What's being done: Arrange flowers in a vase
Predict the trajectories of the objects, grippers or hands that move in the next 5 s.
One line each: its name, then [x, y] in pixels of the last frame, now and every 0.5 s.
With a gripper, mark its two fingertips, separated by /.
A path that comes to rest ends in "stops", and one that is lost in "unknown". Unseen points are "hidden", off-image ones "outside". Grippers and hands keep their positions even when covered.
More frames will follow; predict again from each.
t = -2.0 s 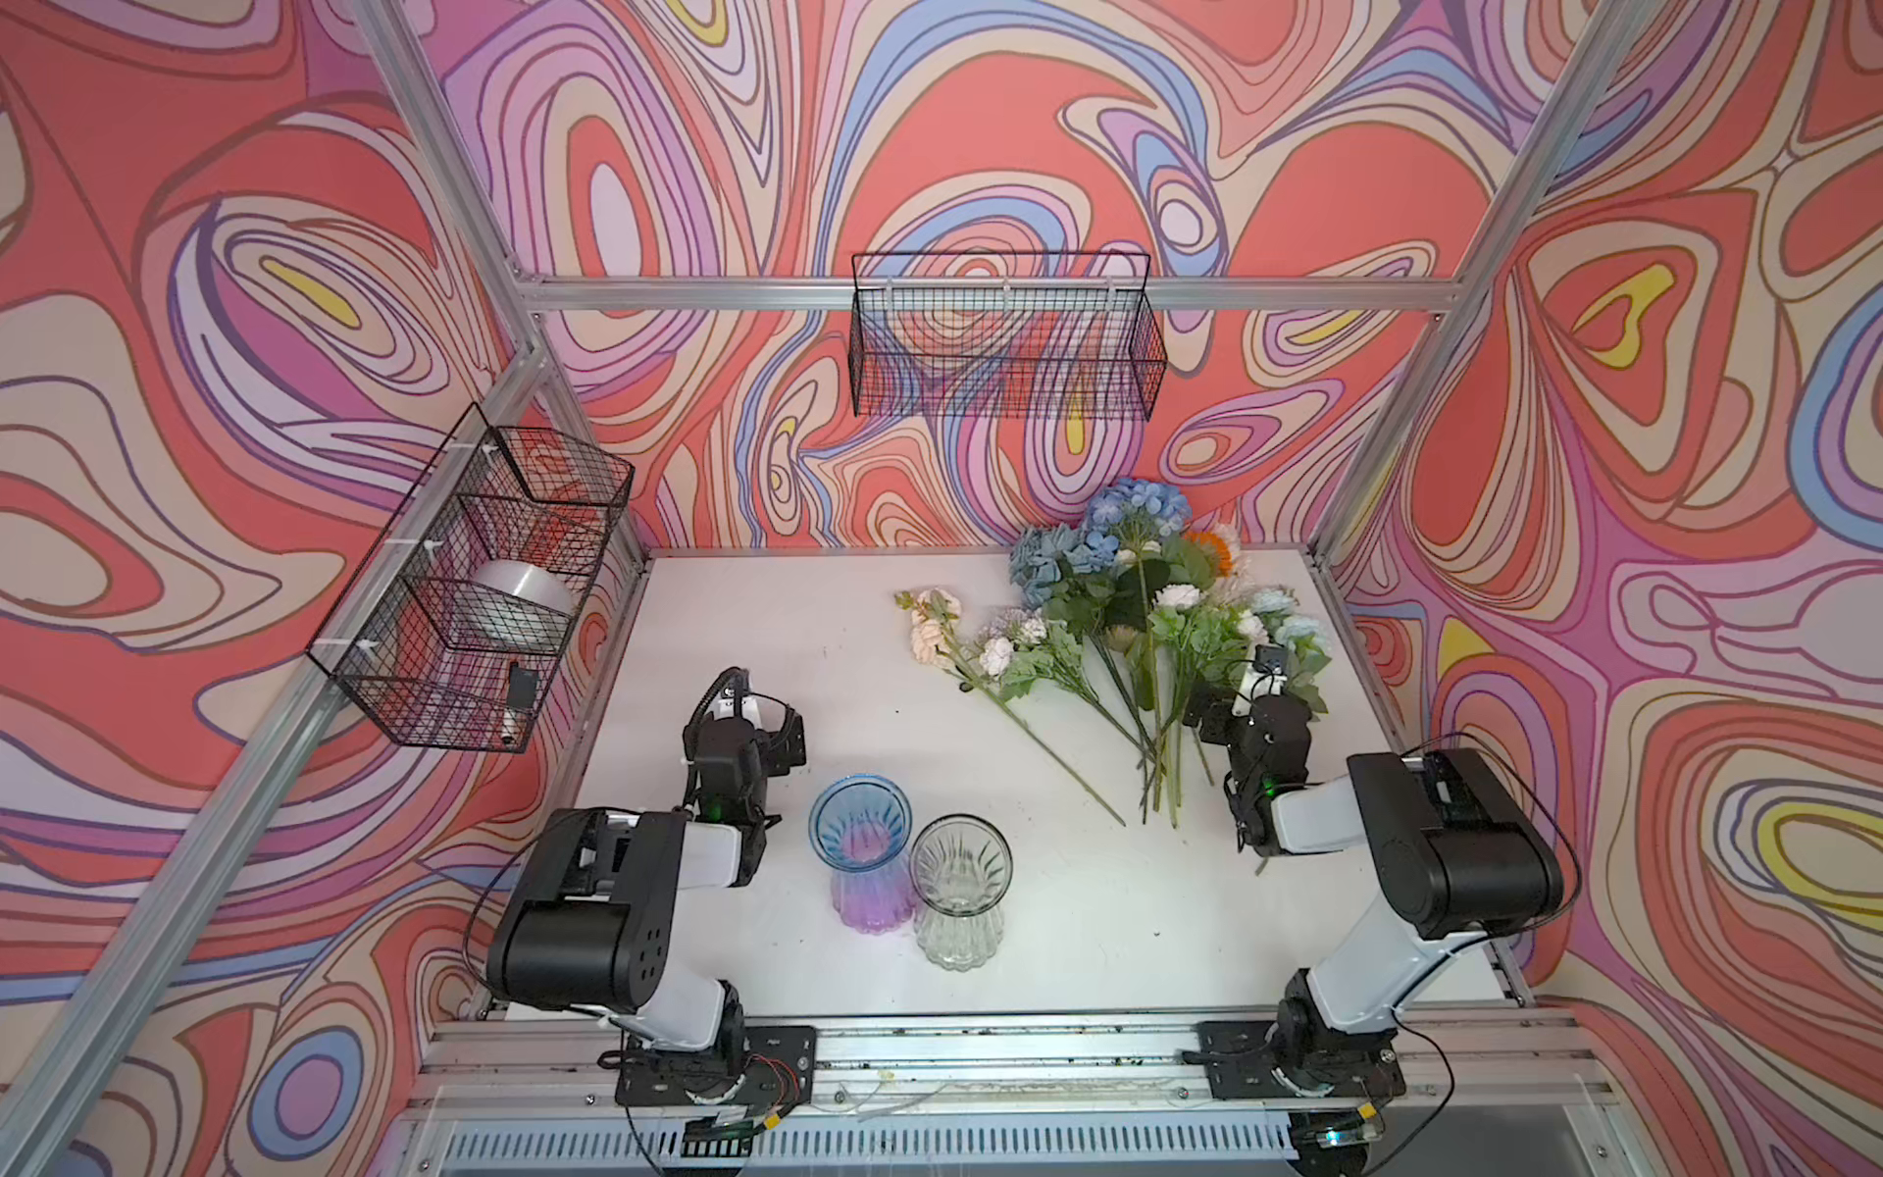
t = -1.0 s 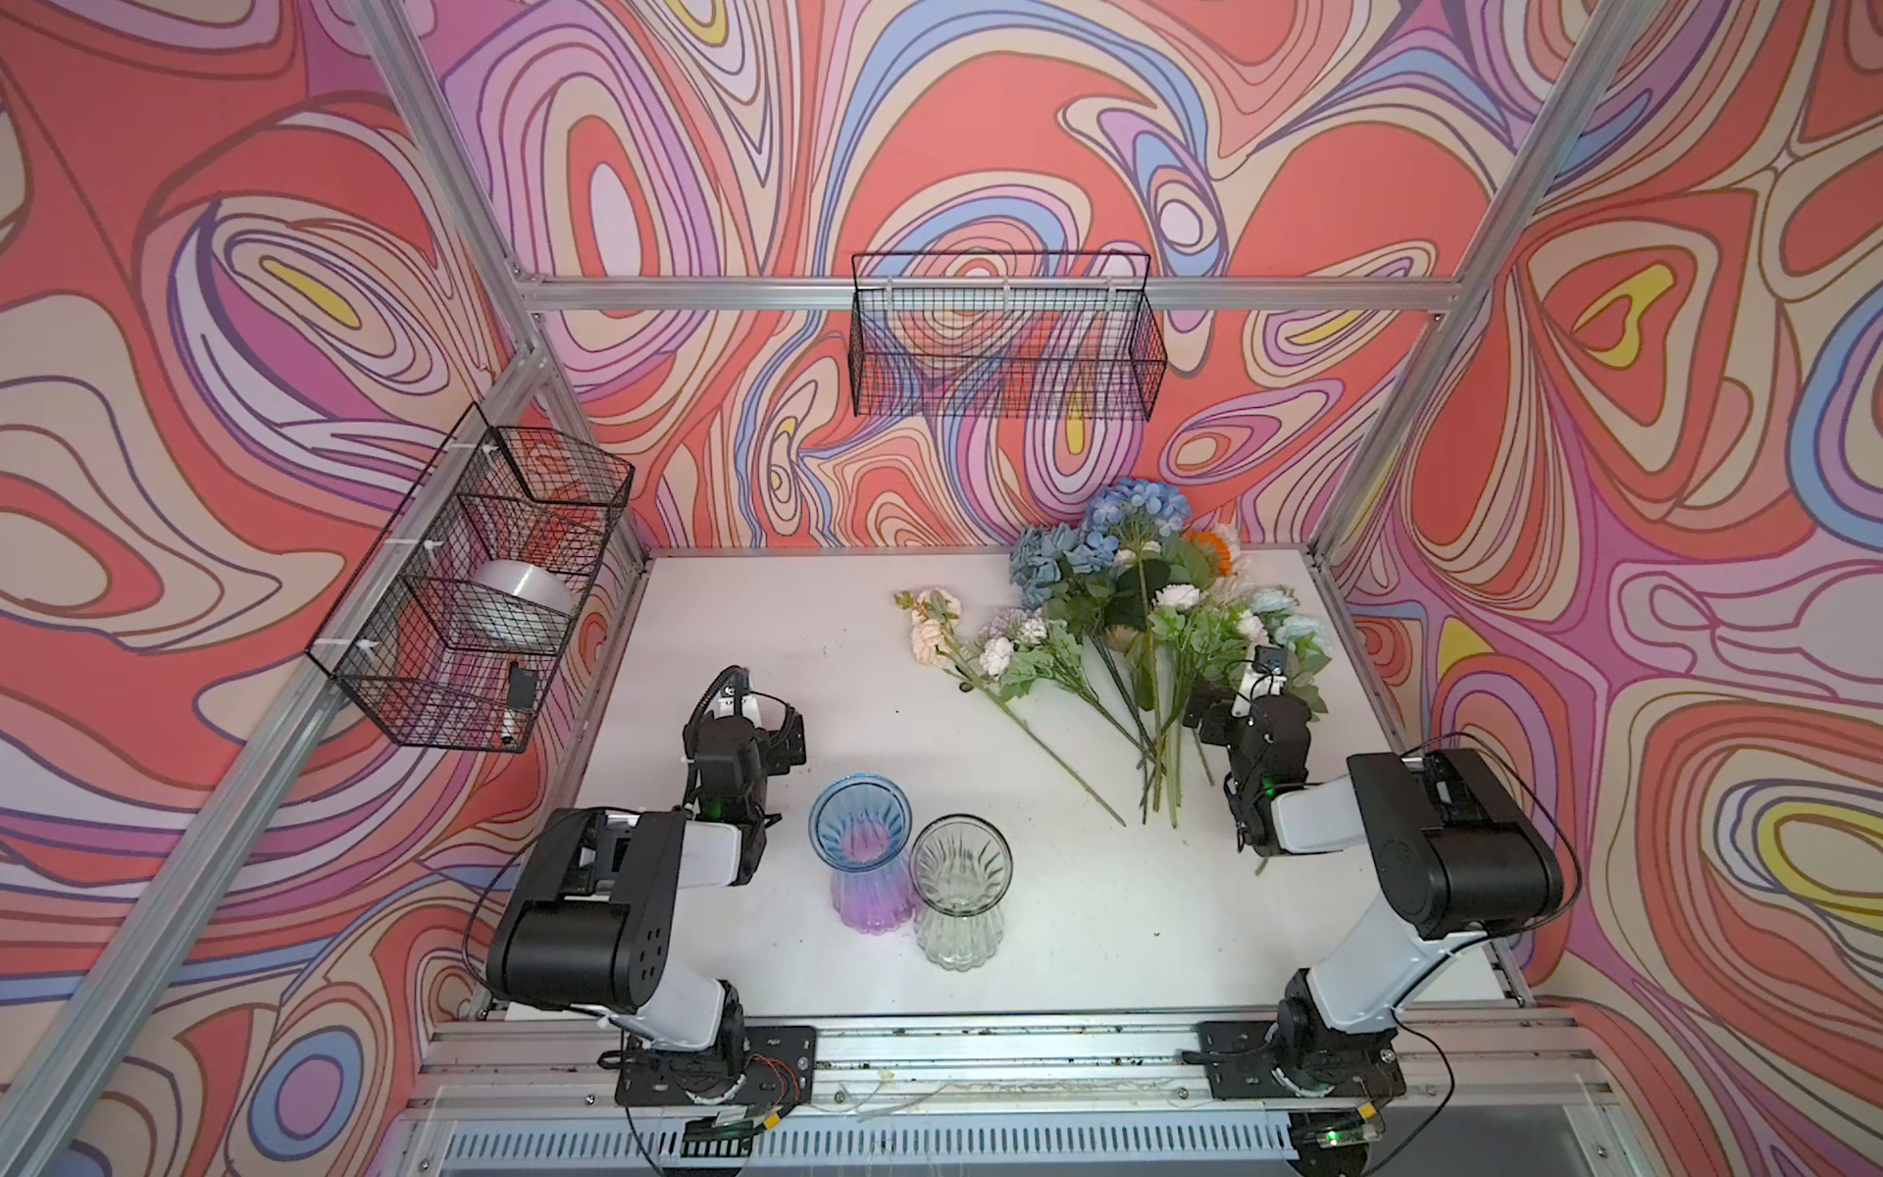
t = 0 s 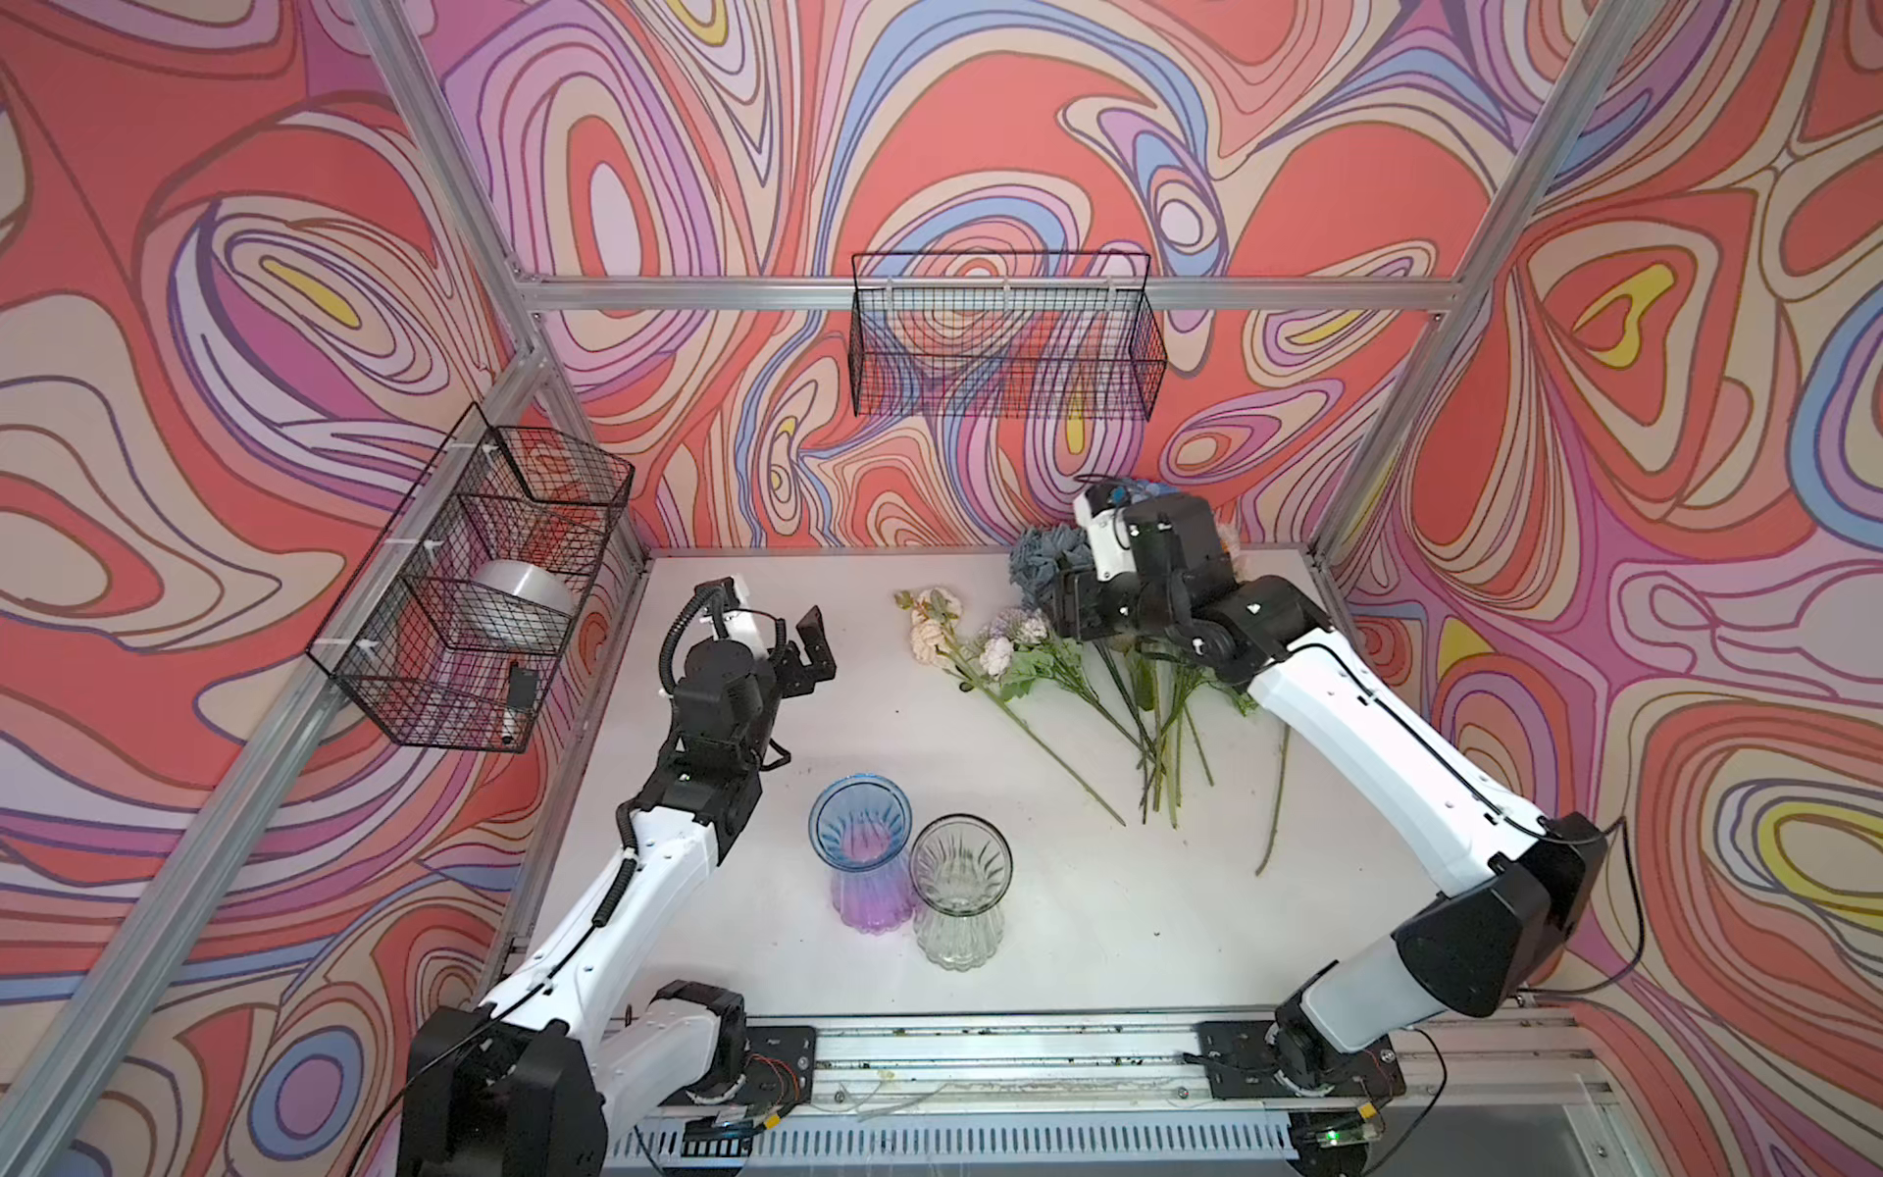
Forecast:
clear ribbed glass vase: [959, 892] [959, 892] [959, 892] [952, 889] [972, 830] [926, 737] [900, 686] [900, 686] [906, 686] [905, 692] [886, 689]
blue and purple glass vase: [865, 853] [865, 853] [865, 853] [858, 846] [856, 844] [856, 844] [856, 844] [856, 844] [856, 844] [850, 828] [821, 796]
robot's left gripper: [741, 626]/[818, 611] [781, 638]/[852, 625] [779, 639]/[850, 625] [773, 639]/[845, 624] [767, 642]/[840, 626] [757, 644]/[831, 627] [731, 642]/[808, 621] [735, 682]/[814, 662] [797, 810]/[845, 801] [817, 812]/[831, 810] [792, 798]/[800, 796]
robot's right gripper: [1038, 594]/[1084, 587] [967, 795]/[1001, 765] [969, 838]/[987, 819] [969, 833]/[974, 829] [990, 790]/[994, 786] [953, 680]/[958, 678] [918, 630]/[934, 622] [919, 635]/[966, 614] [939, 650]/[1001, 626] [951, 658]/[1013, 635] [925, 636]/[985, 615]

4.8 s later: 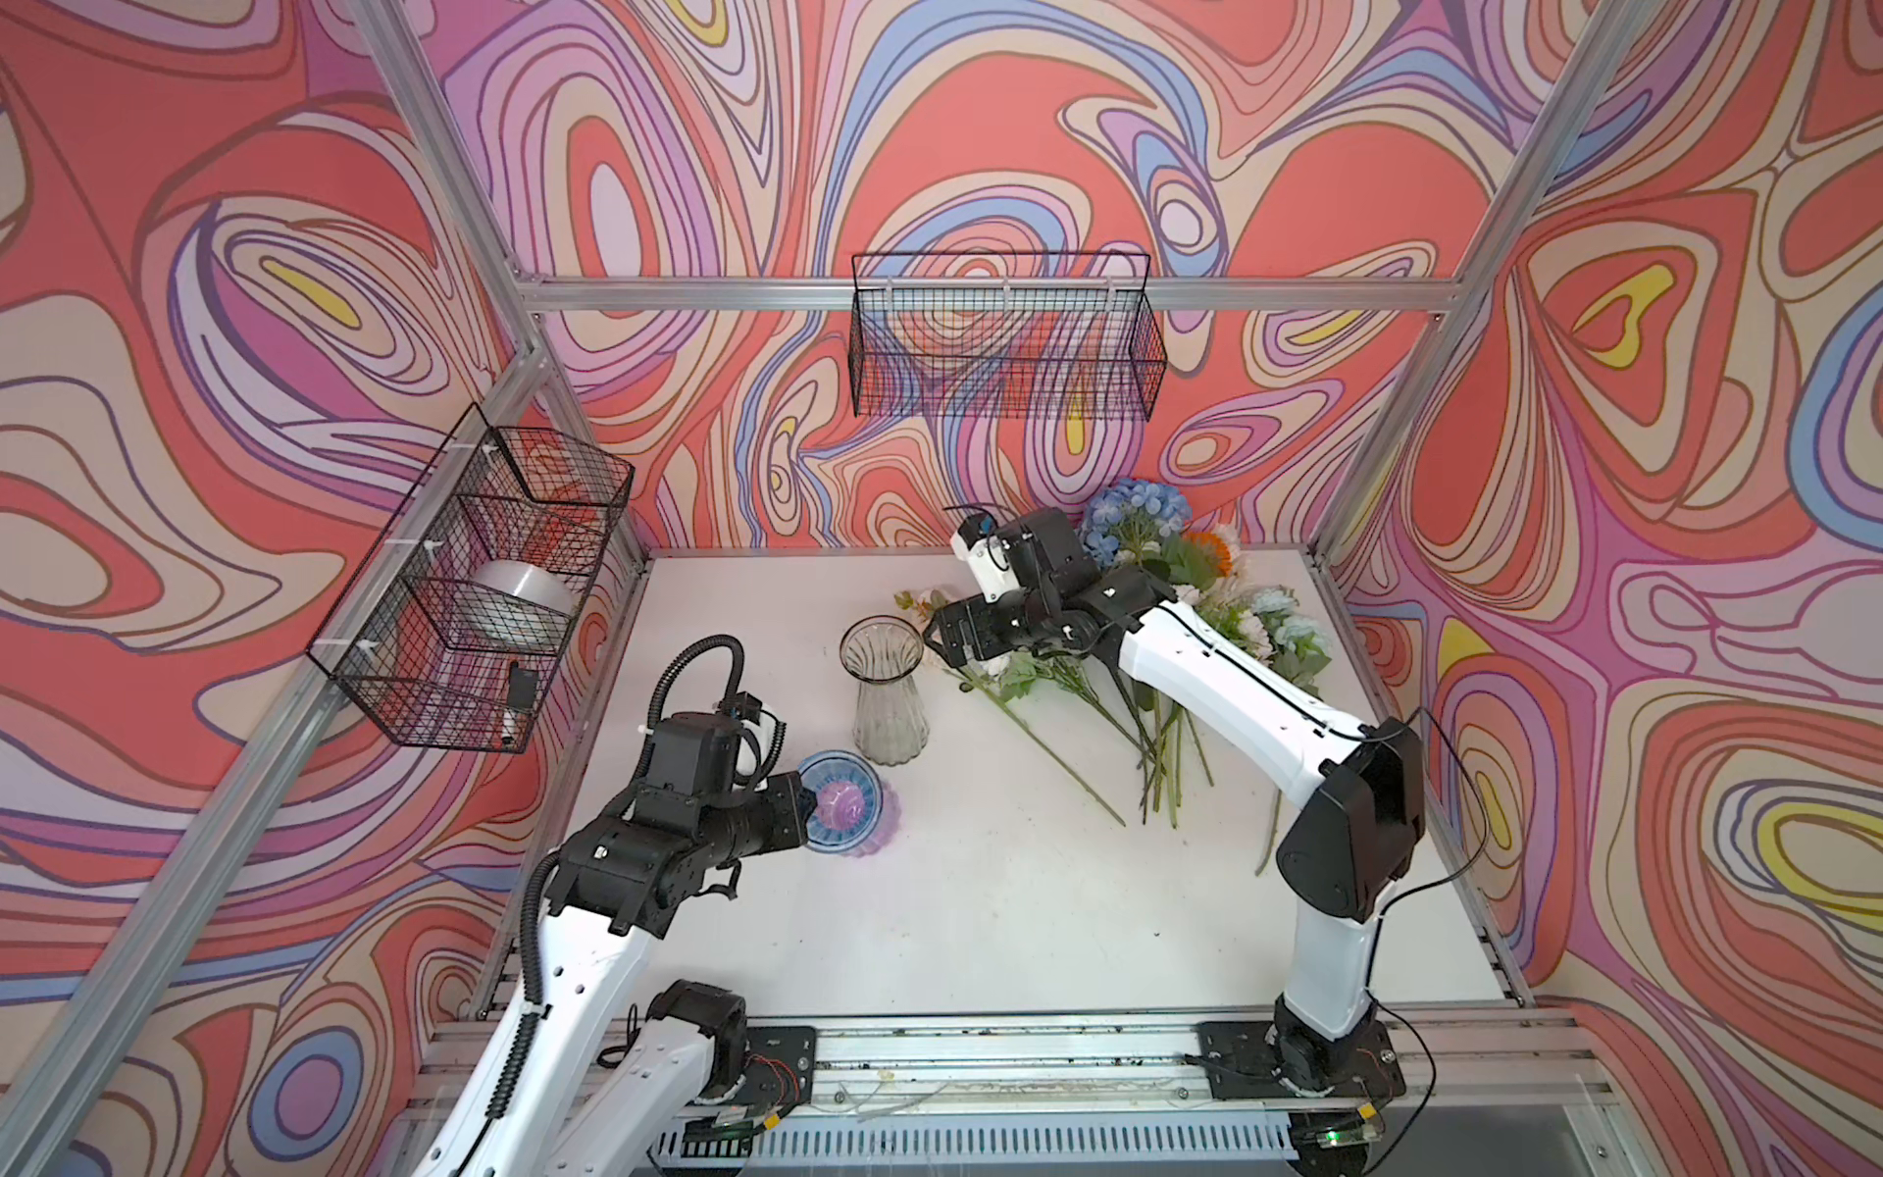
blue and purple glass vase: [842, 803] [791, 786] [771, 707] [756, 655] [747, 644] [738, 633] stops
long-stemmed peach flower: [971, 665] [971, 665] [971, 665] [971, 665] [971, 665] [971, 665] [971, 665] [971, 665] [980, 660] [949, 592] [923, 455]
robot's left gripper: [806, 802]/[815, 800] [761, 781]/[771, 779] [736, 680]/[744, 676] [730, 641]/[737, 635] [703, 617]/[749, 573] [692, 596]/[749, 549] [772, 650]/[835, 622] [777, 651]/[845, 630] [772, 646]/[840, 625] [755, 656]/[824, 630] [727, 664]/[789, 629]
robot's right gripper: [927, 636]/[988, 614] [927, 636]/[988, 615] [946, 647]/[1007, 622] [947, 646]/[1009, 621] [950, 656]/[1011, 631] [978, 667]/[1041, 642] [1027, 725]/[1078, 707] [1009, 746]/[1036, 734] [1023, 736]/[1033, 731] [1007, 710]/[1009, 709] [961, 612]/[962, 611]

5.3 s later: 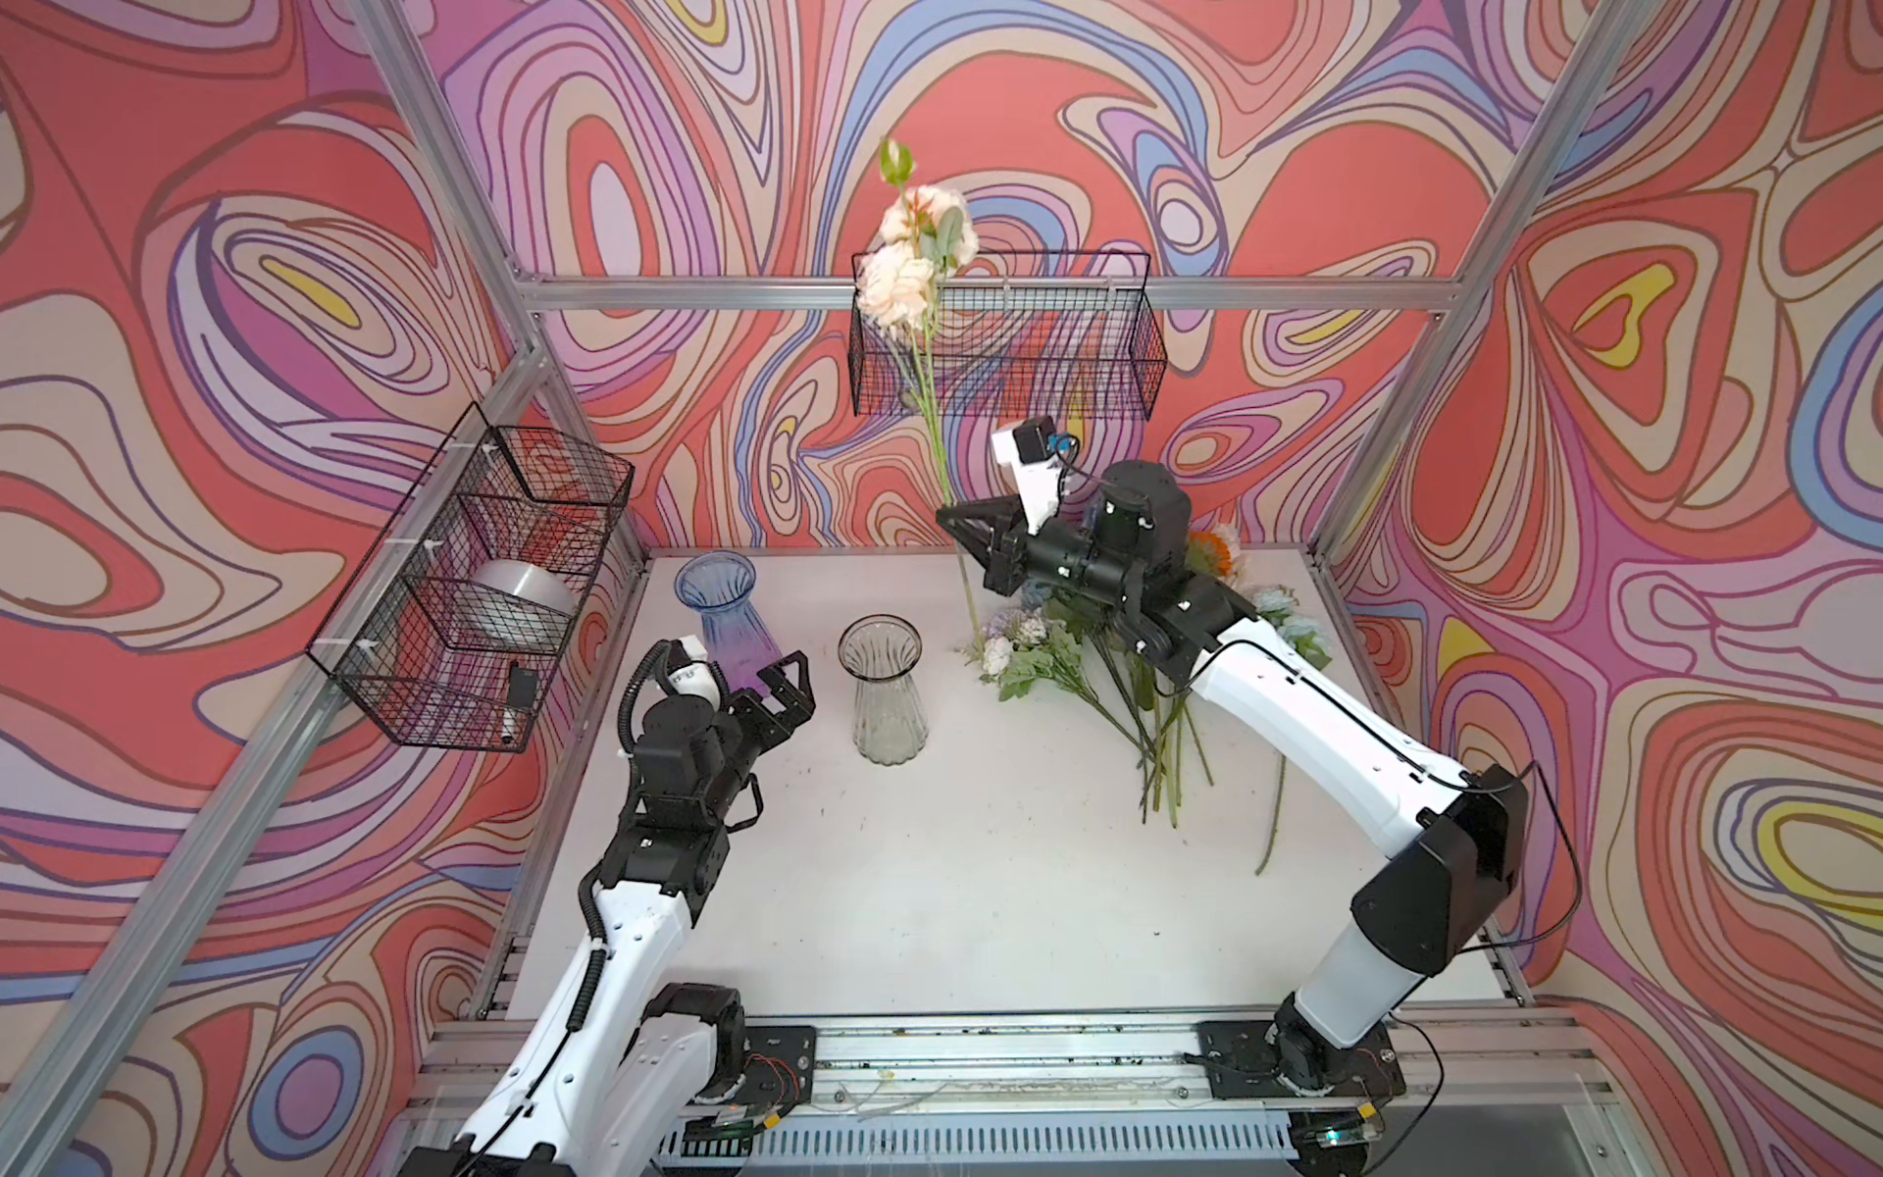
long-stemmed peach flower: [921, 327] [866, 384] [838, 471] [826, 503] [801, 516] [811, 537] [832, 554] stops
robot's left gripper: [747, 691]/[802, 657] [757, 695]/[811, 663] [782, 667]/[830, 652] [847, 592]/[874, 590] [852, 582]/[853, 582] [860, 612]/[863, 612] [871, 632]/[892, 635] [830, 645]/[898, 642] [822, 674]/[887, 665] stops
robot's right gripper: [938, 516]/[940, 514] [842, 561]/[843, 560] [866, 621]/[867, 619] [862, 634]/[863, 632] [861, 636]/[862, 634] [879, 660]/[924, 615] [968, 662]/[1024, 627] [1068, 638]/[1108, 627] [1124, 654]/[1146, 653] [1152, 677]/[1168, 678] [1155, 687]/[1158, 687]

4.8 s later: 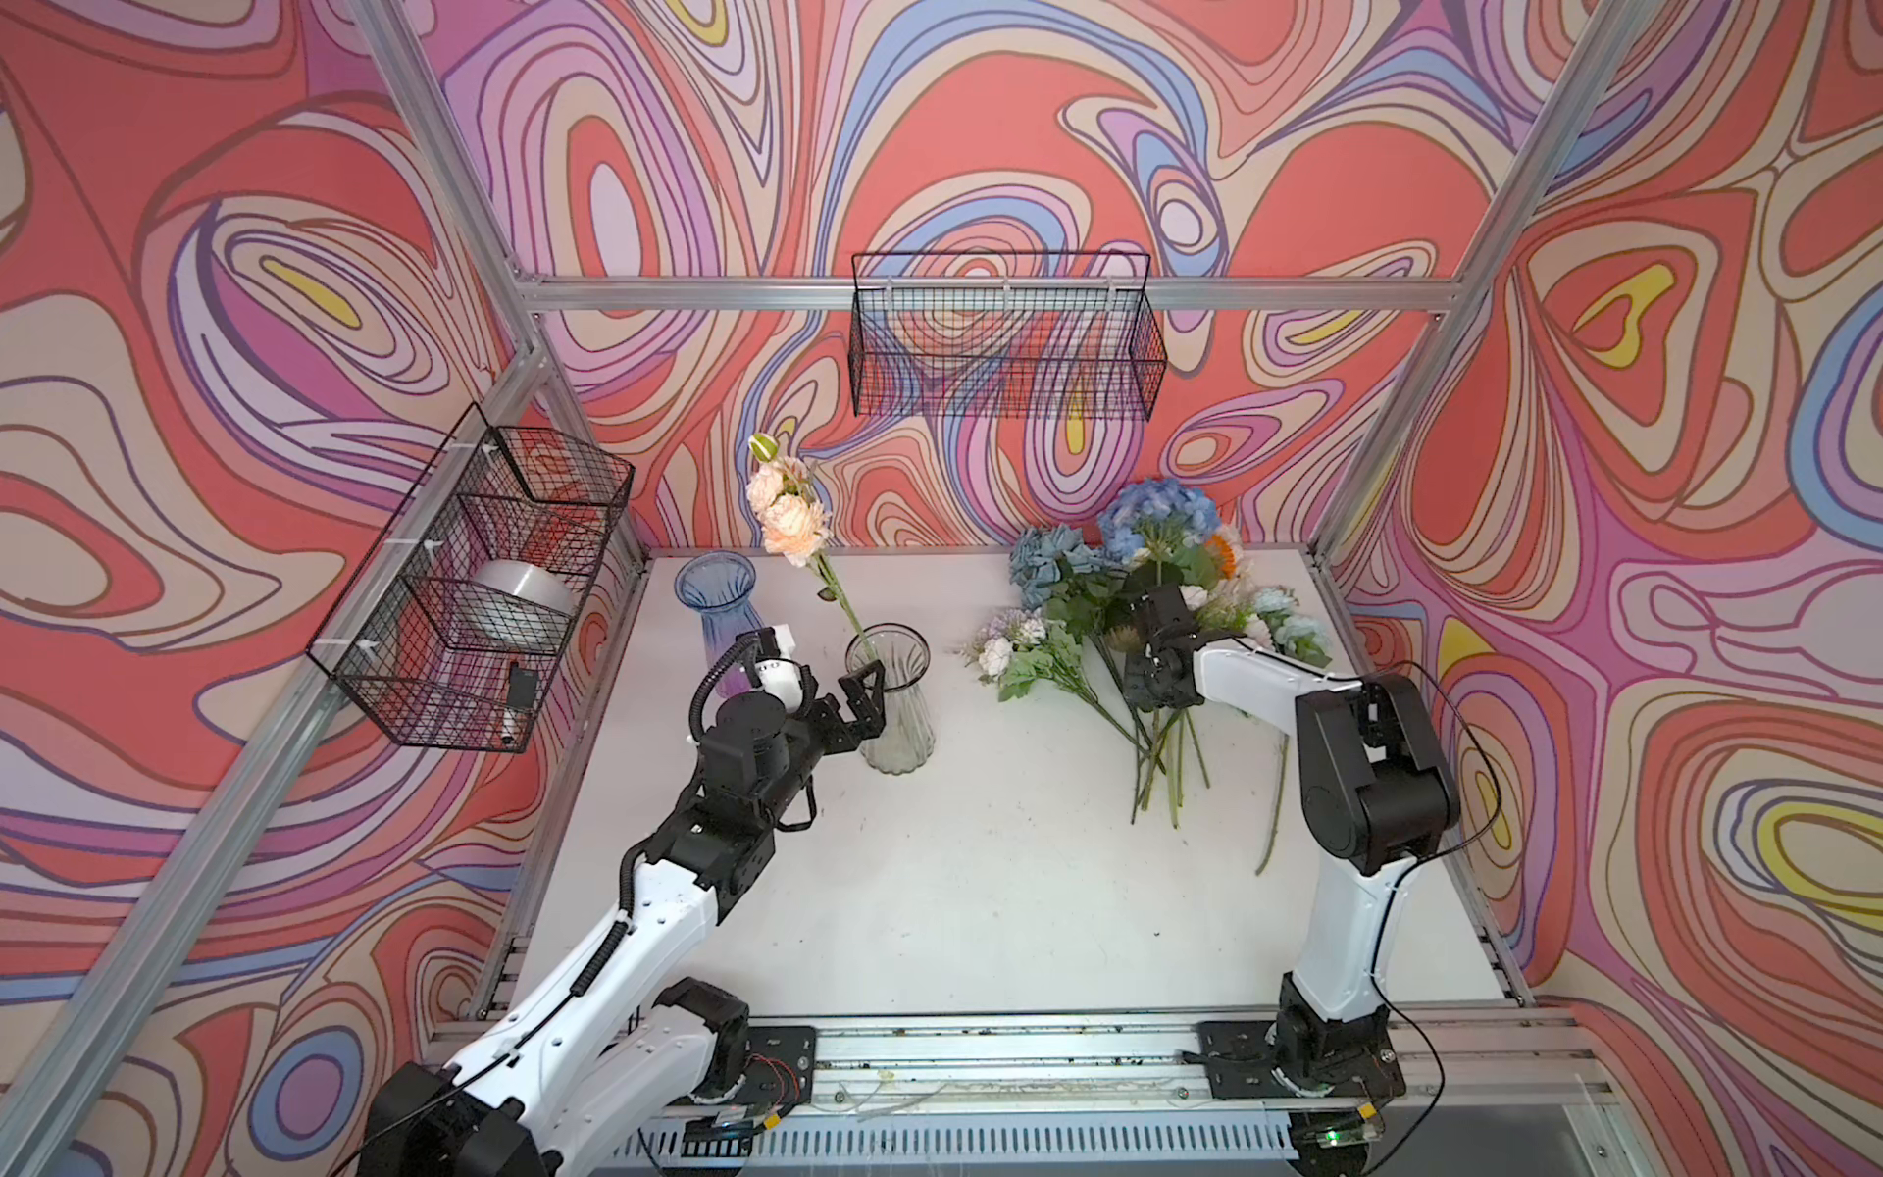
clear ribbed glass vase: [891, 697] [891, 697] [891, 697] [891, 697] [891, 697] [891, 697] [891, 697] [900, 709] [904, 713] [906, 715] [919, 725]
bright blue hydrangea: [1156, 571] [1150, 547] [1207, 459] [1156, 391] [1030, 340] [897, 294] [827, 435] [791, 491] [804, 488] [786, 491] [810, 511]
robot's left gripper: [818, 680]/[881, 666] [817, 679]/[879, 664] [815, 681]/[877, 666] [809, 684]/[874, 667] [792, 688]/[859, 670] [742, 735]/[798, 697] [769, 716]/[817, 686] [838, 650]/[869, 650] [847, 616]/[871, 618] [869, 600]/[871, 600] [880, 611]/[883, 611]
robot's right gripper: [1156, 685]/[1158, 685] [1153, 671]/[1157, 672] [1164, 618]/[1168, 620] [1162, 584]/[1165, 584] [985, 549]/[988, 547] [889, 513]/[892, 509] [858, 593]/[861, 589] [864, 640]/[867, 636] [869, 648]/[871, 644] [872, 644]/[875, 641] [860, 678]/[893, 632]

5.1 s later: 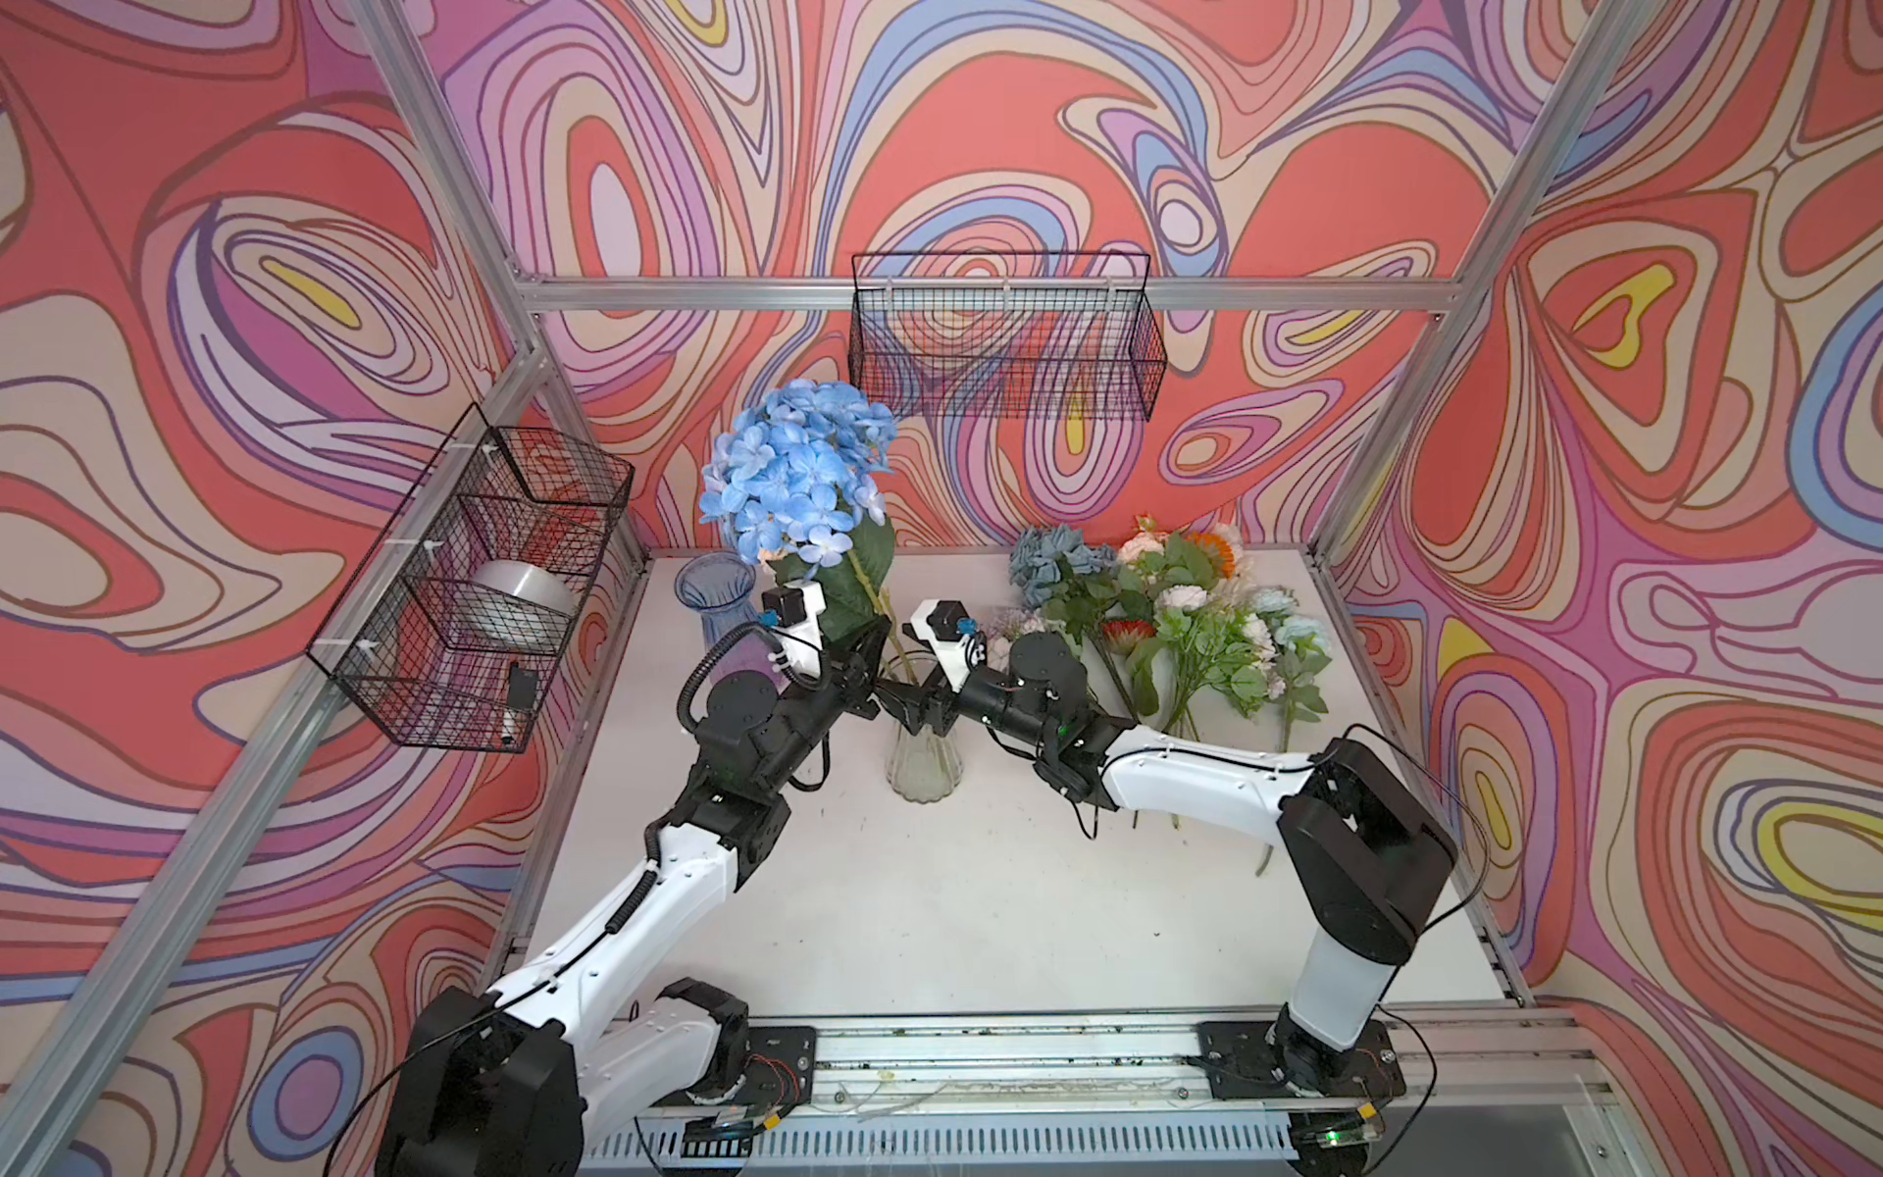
bright blue hydrangea: [815, 515] [871, 544] stops
white and lilac flower bunch: [1039, 665] [1039, 665] [1039, 665] [1039, 665] [1039, 665] [1047, 653] [1042, 621] [1047, 545] [1022, 526] [989, 522] [920, 572]
robot's left gripper: [884, 620]/[888, 621] [905, 650]/[913, 652] [880, 659]/[931, 672] [827, 690]/[900, 696] [817, 698]/[889, 697] [816, 694]/[888, 693] [814, 694]/[887, 691] [813, 689]/[886, 688] [811, 686]/[885, 685] [760, 713]/[828, 692] [776, 716]/[831, 700]
robot's right gripper: [865, 679]/[902, 630] [912, 664]/[970, 613] [1011, 625]/[1080, 602] [1058, 649]/[1101, 636] [1073, 700]/[1104, 687] [1086, 706]/[1090, 704] [1075, 683]/[1079, 682] [1037, 628]/[1040, 627] [1040, 563]/[1042, 561] [947, 584]/[949, 580] [888, 651]/[890, 646]

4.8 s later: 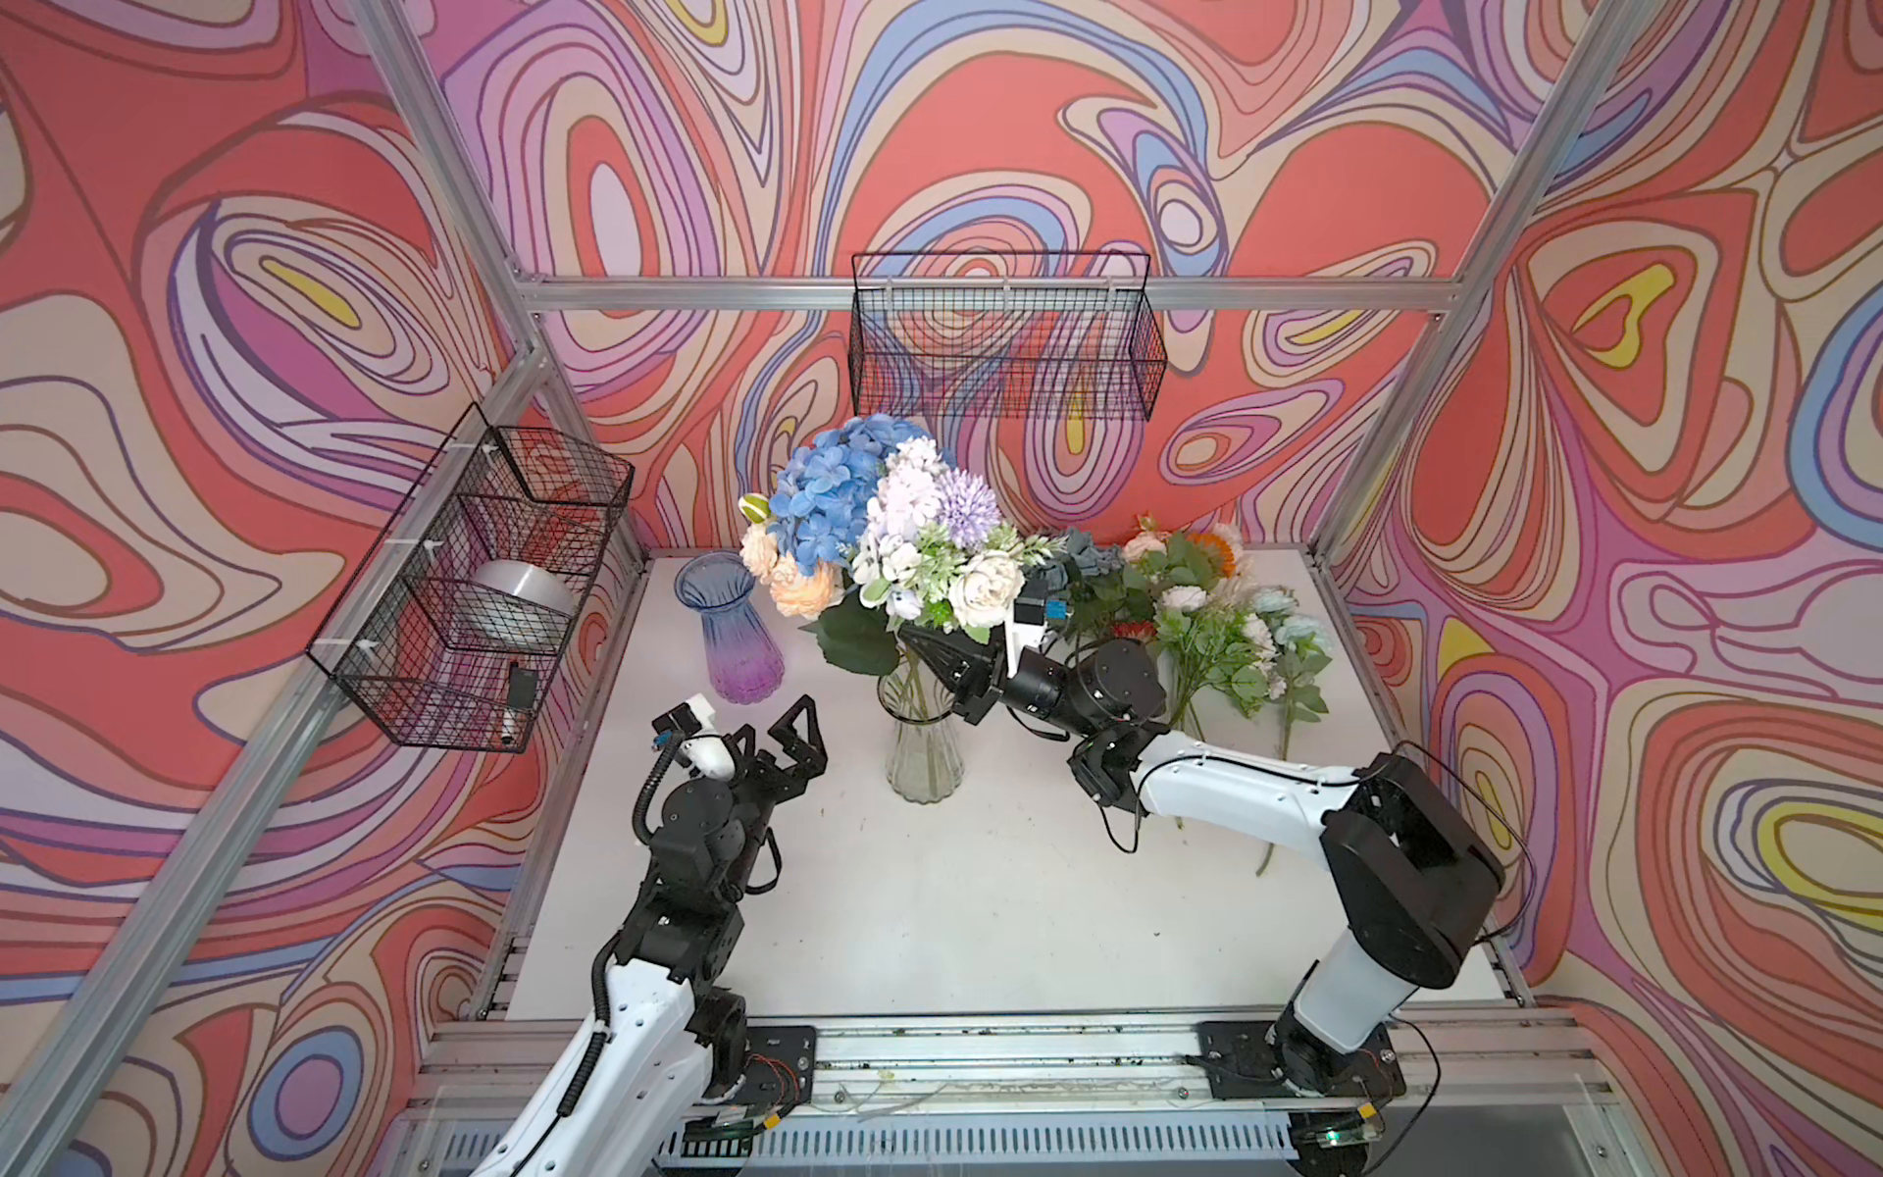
white and lilac flower bunch: [941, 553] [888, 599] [855, 627] [856, 634] [862, 650] [868, 663] stops
robot's left gripper: [753, 726]/[810, 700] [811, 699]/[864, 700] [866, 701]/[921, 716] [845, 667]/[906, 676] [844, 679]/[905, 685] [845, 701]/[906, 705] stops
robot's right gripper: [901, 629]/[903, 625] [886, 678]/[888, 674] [885, 680]/[886, 676] [885, 695]/[895, 676] [906, 716]/[928, 675] [967, 686]/[1005, 650] [1063, 631]/[1103, 617] [1093, 673]/[1122, 660] [1101, 683]/[1116, 677] [1083, 689]/[1100, 684] [1086, 686]/[1089, 685]

